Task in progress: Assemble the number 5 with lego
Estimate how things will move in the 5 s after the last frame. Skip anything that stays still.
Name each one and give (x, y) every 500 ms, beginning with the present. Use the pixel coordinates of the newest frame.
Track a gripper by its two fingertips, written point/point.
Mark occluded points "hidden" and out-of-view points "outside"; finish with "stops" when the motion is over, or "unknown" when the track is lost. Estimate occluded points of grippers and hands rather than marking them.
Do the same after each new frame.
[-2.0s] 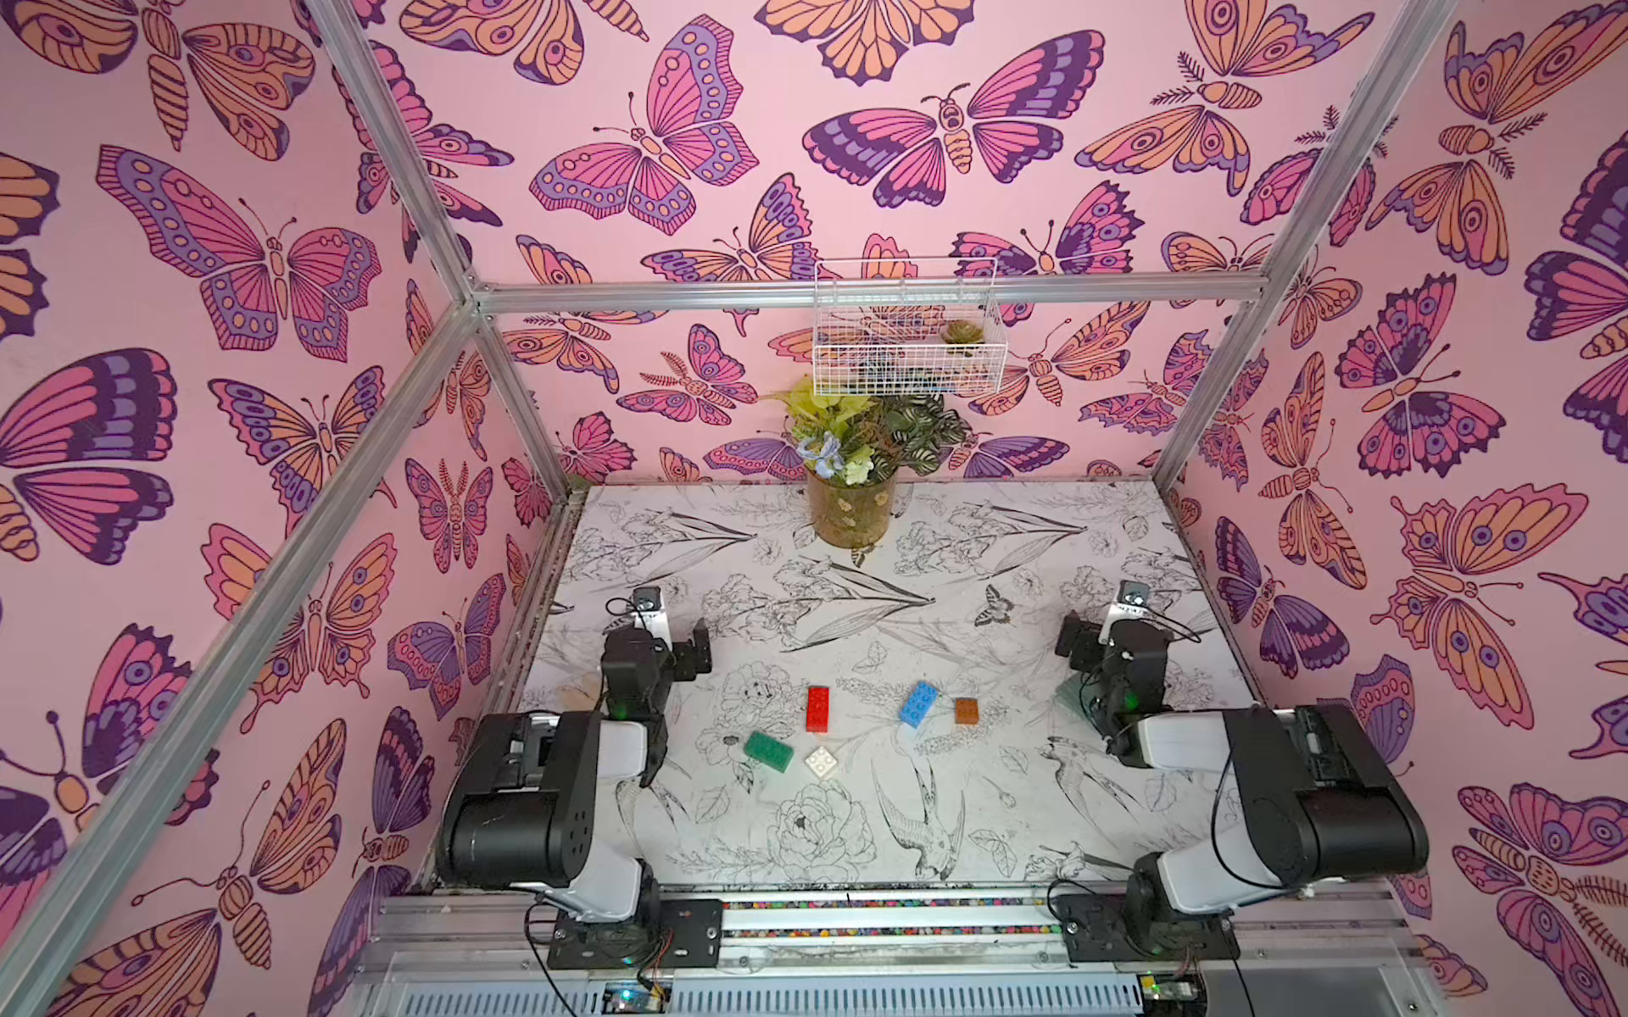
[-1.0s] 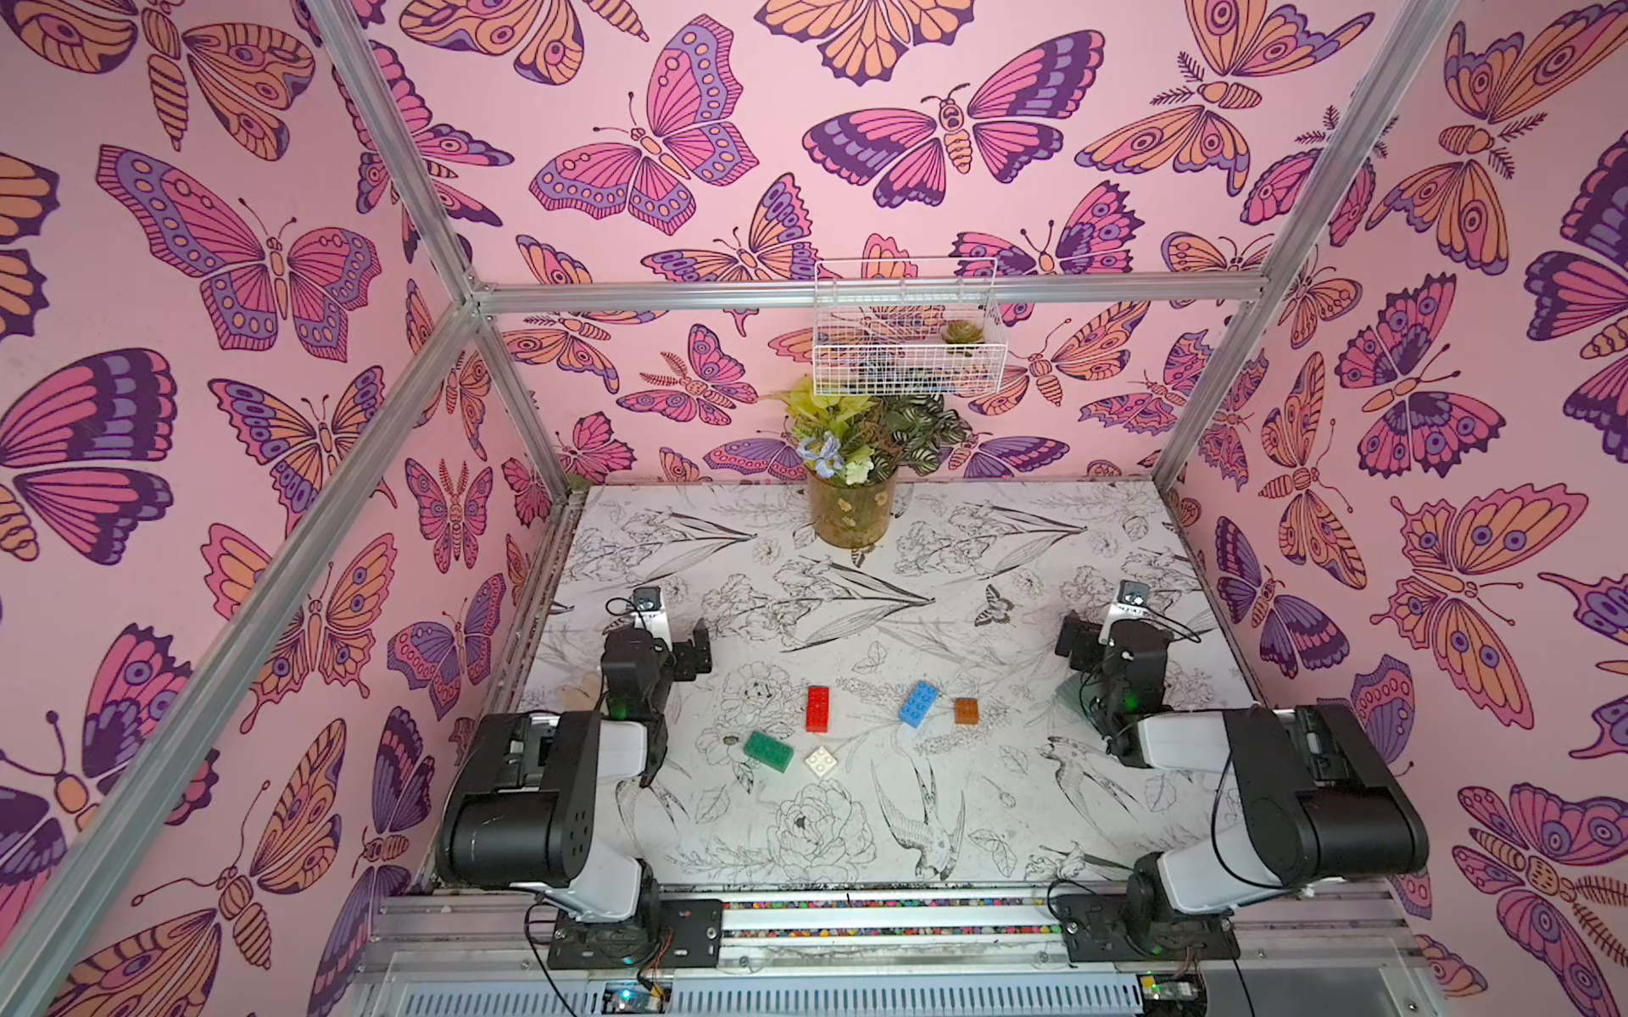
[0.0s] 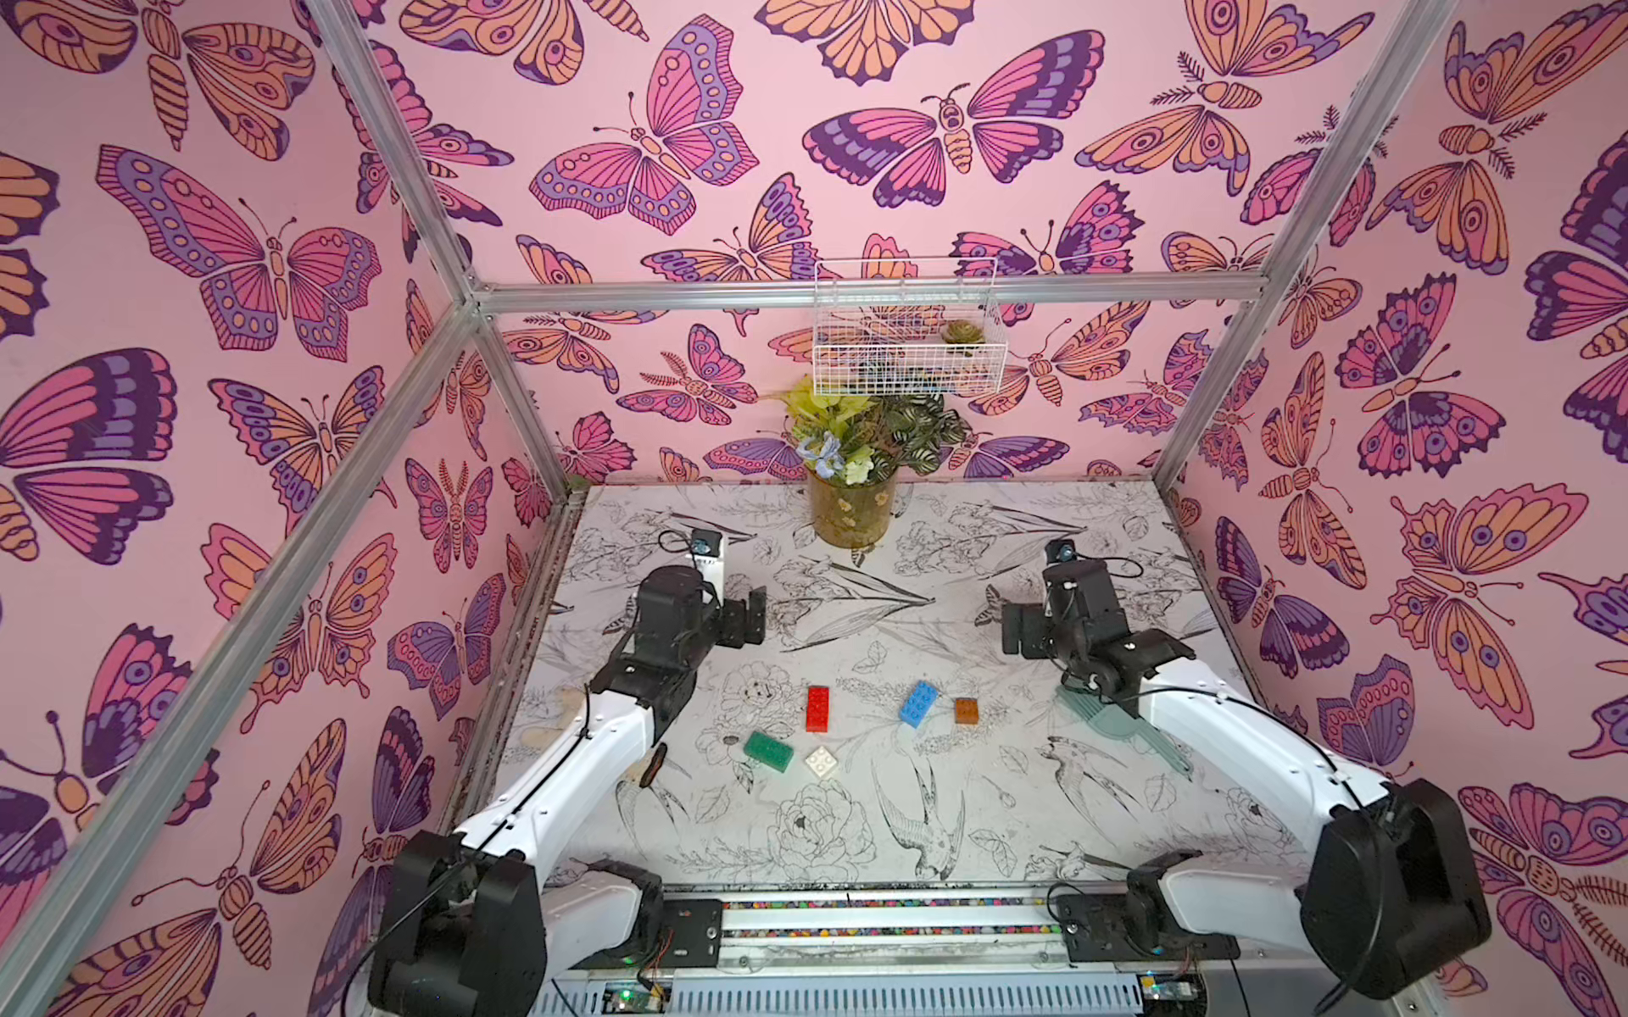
robot's left gripper: (701, 581)/(764, 591) (840, 656)/(892, 690) (881, 677)/(929, 717) (869, 685)/(915, 727) (854, 666)/(902, 705) (846, 663)/(895, 703) (814, 651)/(870, 683) (805, 659)/(862, 688) (804, 659)/(861, 687) (802, 663)/(859, 691) (802, 676)/(860, 704)
robot's right gripper: (1008, 616)/(1074, 614) (1006, 655)/(1070, 666) (1011, 656)/(1073, 671) (1006, 658)/(1068, 673) (1002, 661)/(1060, 676) (973, 689)/(1019, 697) (952, 707)/(982, 708) (957, 705)/(974, 705) (953, 707)/(980, 708) (956, 711)/(977, 711) (935, 687)/(956, 687)

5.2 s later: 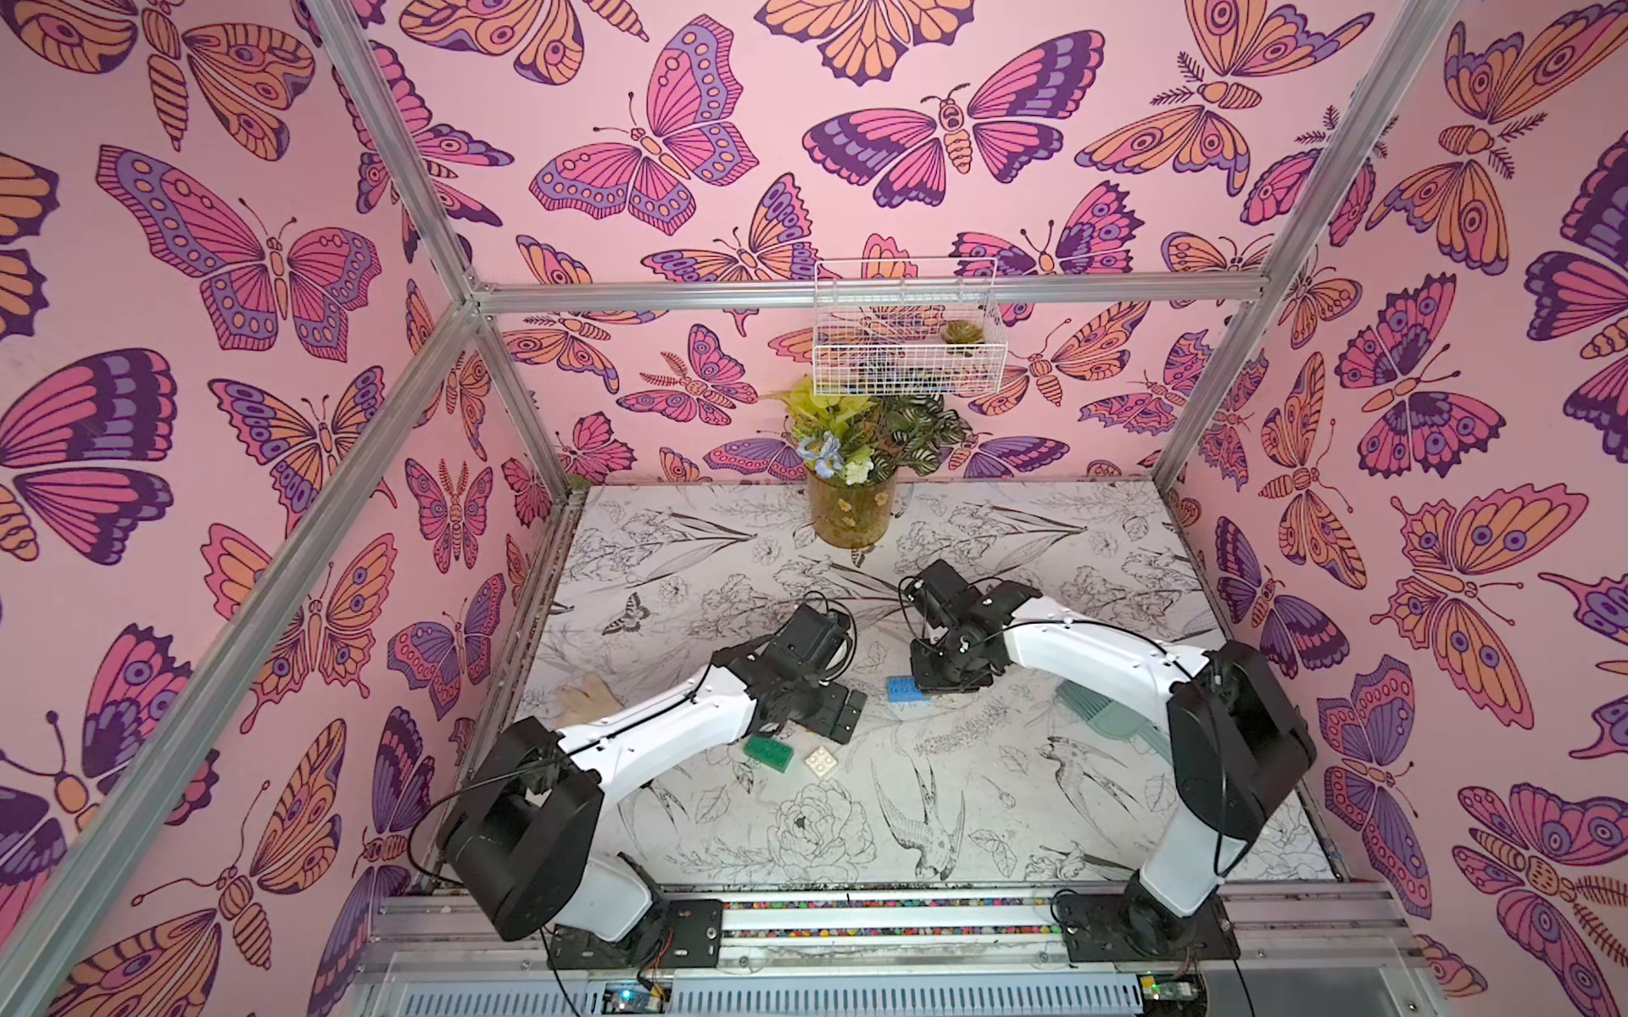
robot's left gripper: (797, 687)/(854, 714) (794, 691)/(851, 718) (792, 691)/(850, 717) (791, 690)/(849, 716) (788, 696)/(845, 722) (784, 695)/(842, 721) (784, 693)/(842, 719) (781, 690)/(840, 716) (781, 692)/(840, 717) (781, 692)/(839, 717) (760, 688)/(820, 708)

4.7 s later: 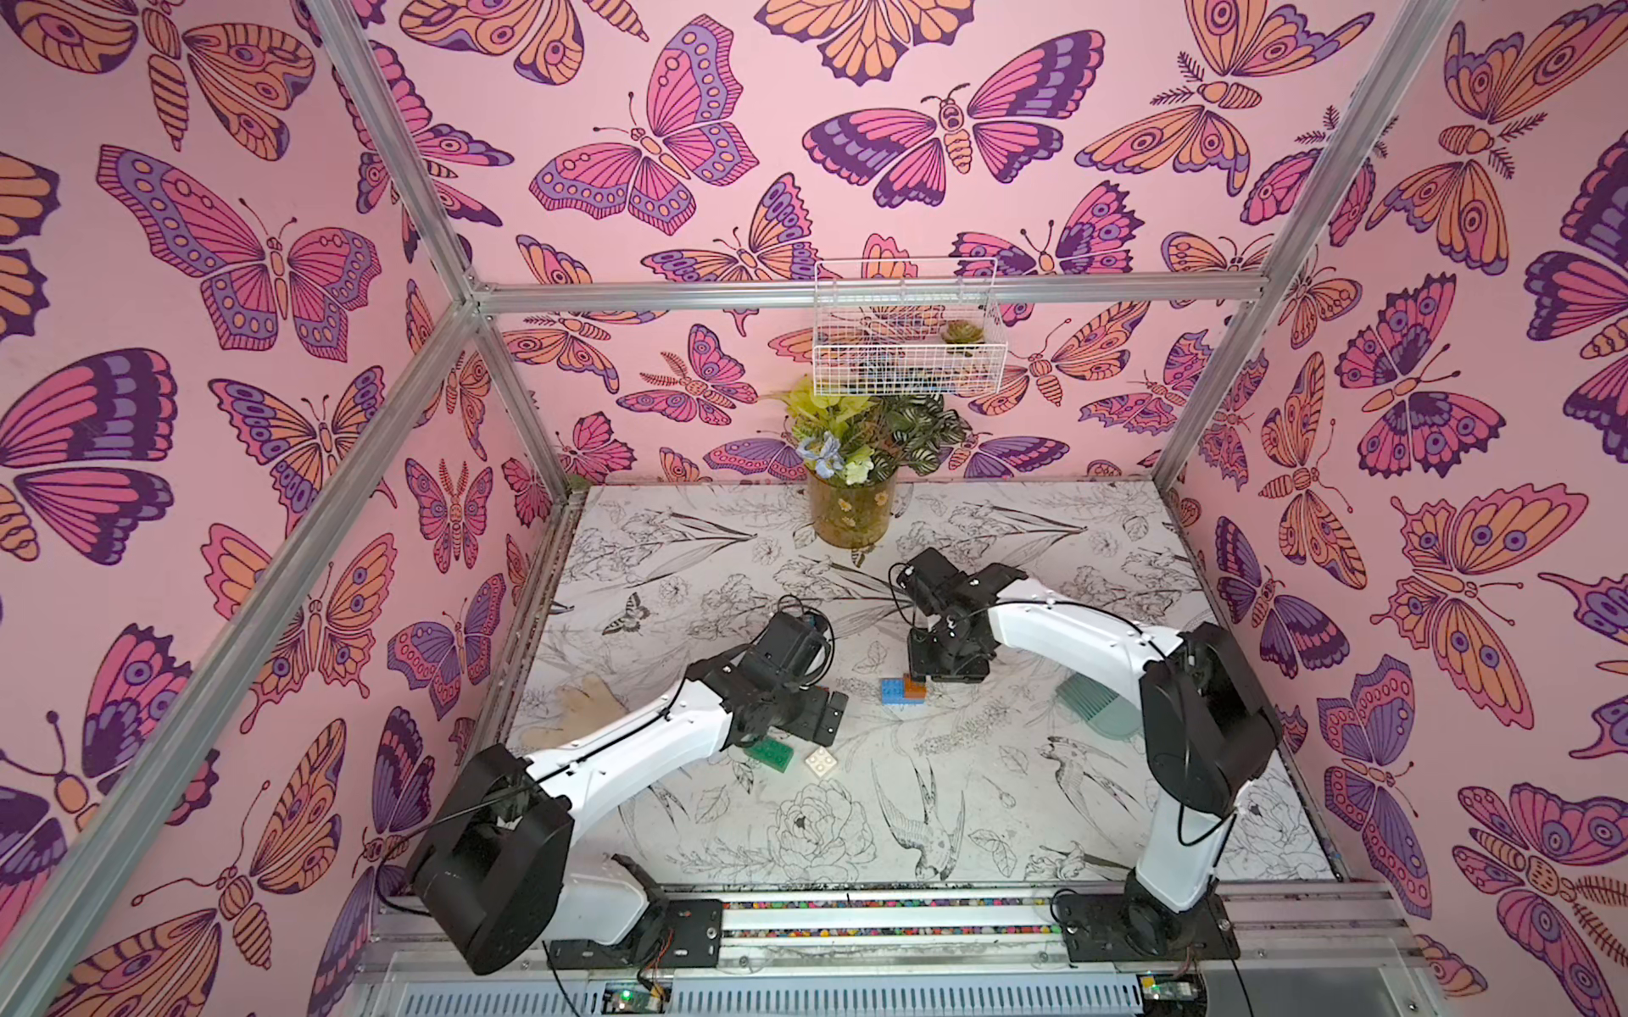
red lego brick: hidden (817, 709) (817, 709) (817, 709) (824, 709) (827, 707) hidden hidden (908, 674) stops
robot's left gripper: (777, 690)/(836, 714) (745, 687)/(808, 702) (704, 712)/(772, 716) stops
robot's right gripper: (915, 675)/(950, 676) (876, 660)/(911, 658) (812, 702)/(848, 696) (797, 715)/(833, 708) (818, 717)/(838, 709) (818, 723)/(844, 710) (823, 723)/(841, 713) (861, 697)/(874, 681) (918, 690)/(926, 671) stops

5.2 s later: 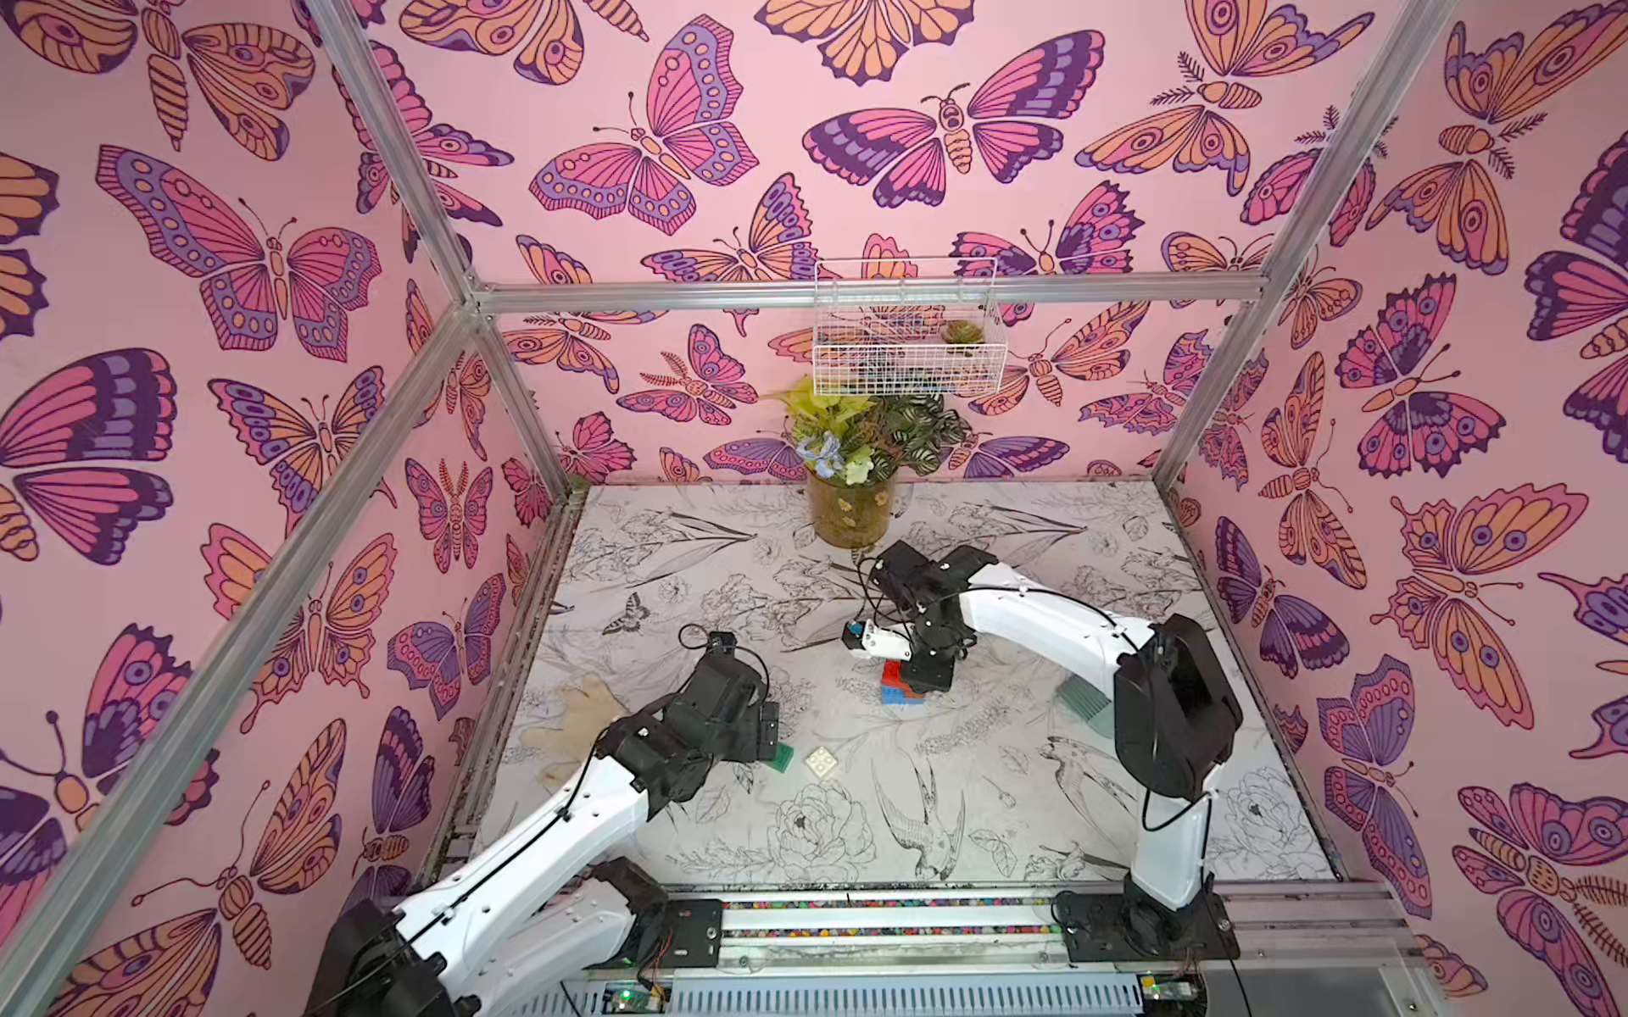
red lego brick: (906, 676) (906, 676) (906, 679) (906, 679) (905, 665) (903, 651) (928, 644) (938, 668) (934, 674) (917, 671) (902, 678)
robot's left gripper: (699, 713)/(768, 717) (699, 713)/(768, 717) (699, 713)/(767, 717) (700, 712)/(768, 716) (699, 712)/(768, 716) (700, 710)/(768, 714) (700, 710)/(768, 714) (700, 710)/(768, 714) (700, 710)/(768, 714) (703, 711)/(770, 715) (741, 713)/(805, 729)
robot's right gripper: (916, 691)/(919, 671) (918, 690)/(921, 670) (917, 692)/(920, 673) (917, 689)/(919, 670) (915, 694)/(917, 676) (905, 689)/(909, 671) (941, 660)/(949, 643) (947, 687)/(956, 670) (947, 692)/(957, 675) (925, 691)/(934, 673) (911, 694)/(919, 676)

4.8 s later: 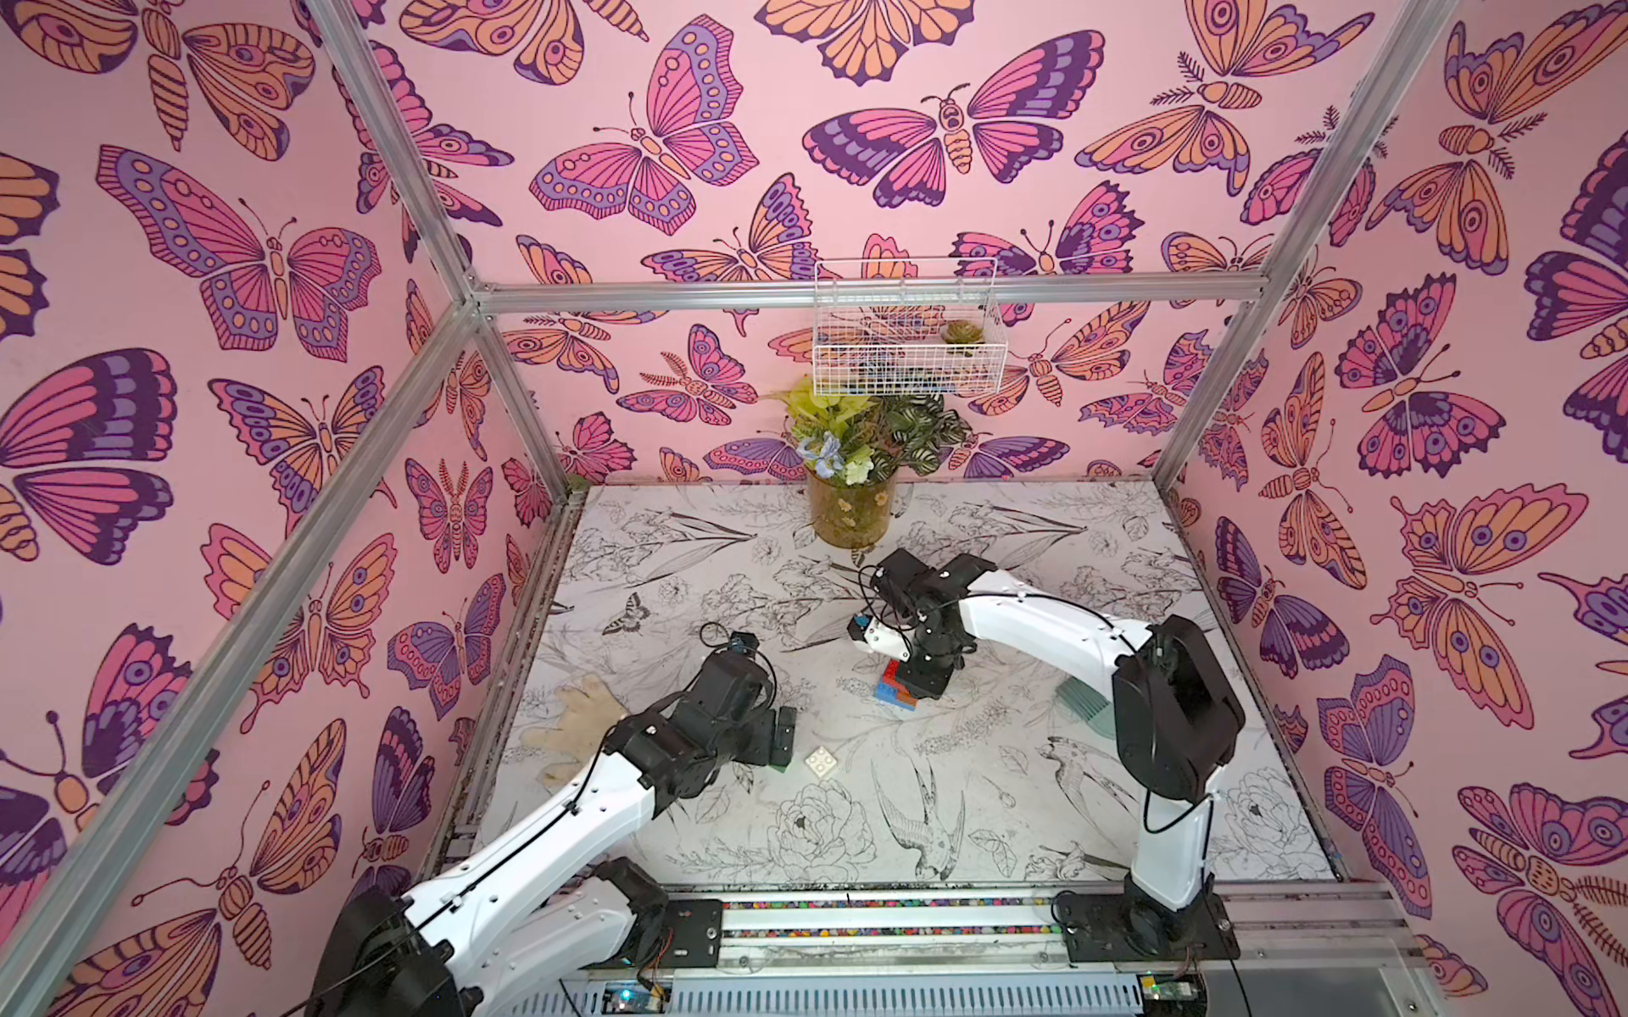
robot's left gripper: (724, 712)/(790, 723) (745, 713)/(808, 730) (745, 713)/(809, 731) (745, 713)/(809, 731) (745, 713)/(809, 731) (745, 713)/(809, 731) (745, 713)/(808, 730) (745, 713)/(808, 730) (745, 713)/(808, 730) (750, 712)/(813, 732) (755, 719)/(818, 742)

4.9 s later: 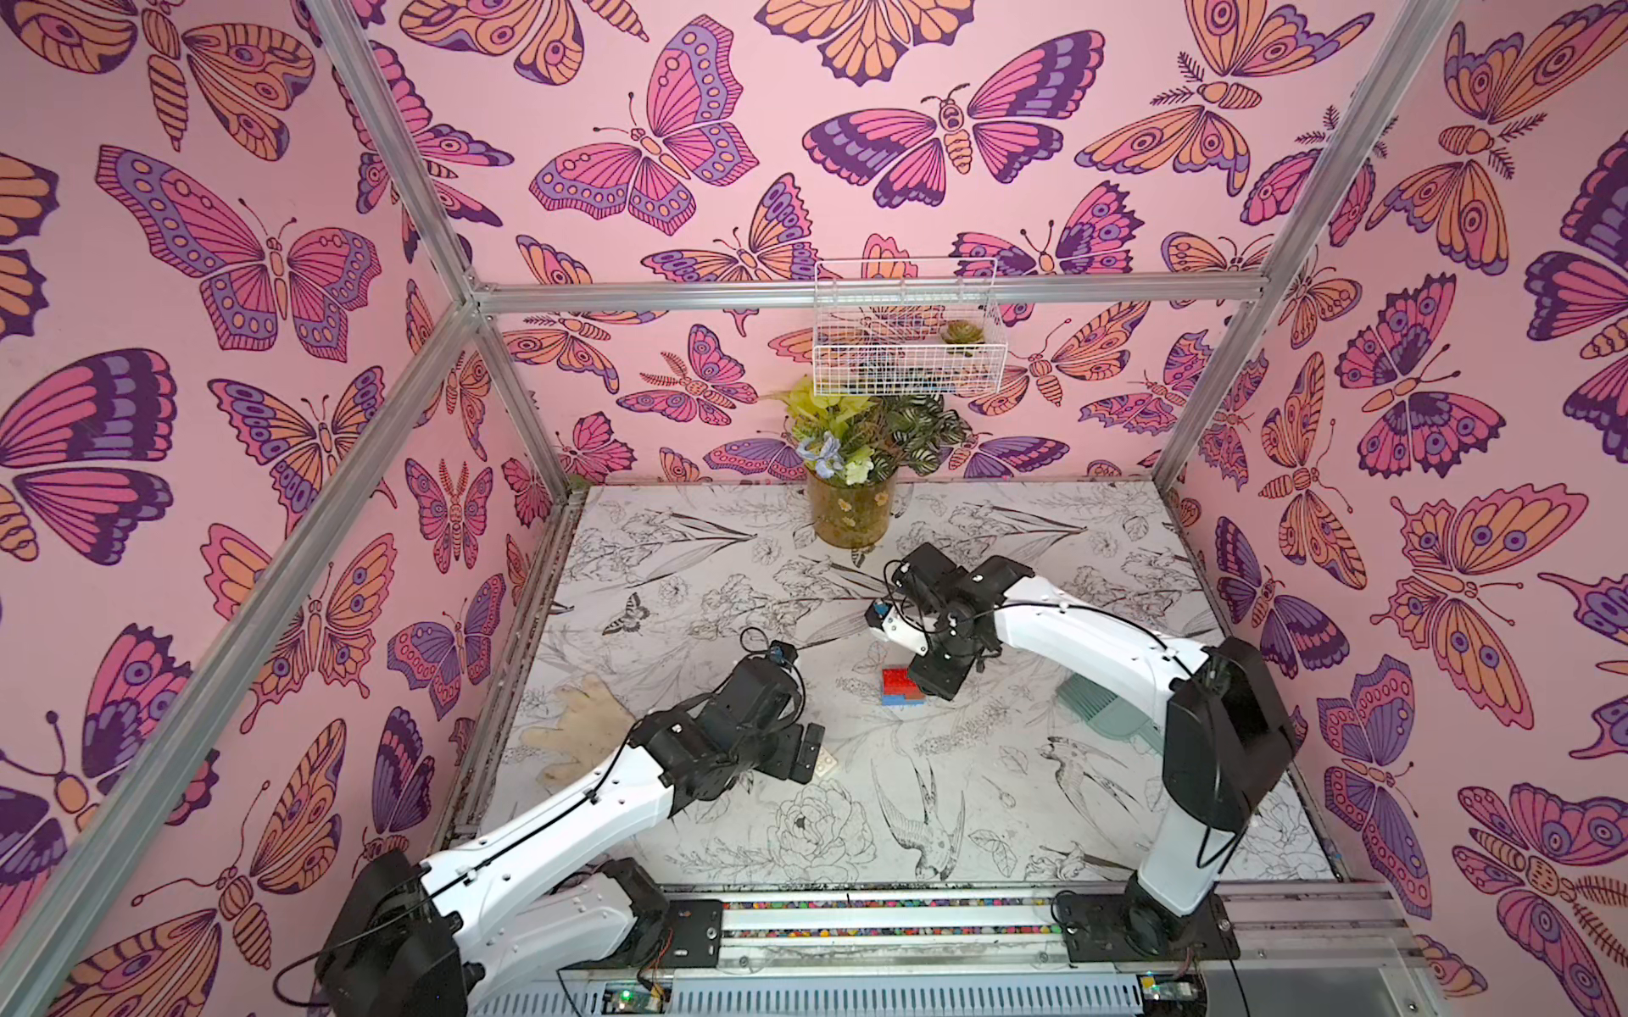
robot's left gripper: (753, 718)/(817, 740) (763, 732)/(825, 757) (791, 740)/(834, 761) (806, 753)/(833, 768) (806, 759)/(834, 773) (812, 761)/(831, 771) (839, 714)/(860, 720) (852, 684)/(875, 688) (864, 677)/(886, 680) (875, 675)/(897, 678) (880, 673)/(902, 676)
robot's right gripper: (923, 691)/(938, 664) (939, 668)/(964, 647) (951, 661)/(981, 648) (961, 660)/(990, 649) (963, 659)/(993, 648) (959, 666)/(988, 657) (950, 685)/(971, 692) (945, 668)/(960, 680) (937, 660)/(949, 672) (932, 672)/(942, 685) (930, 670)/(939, 682)

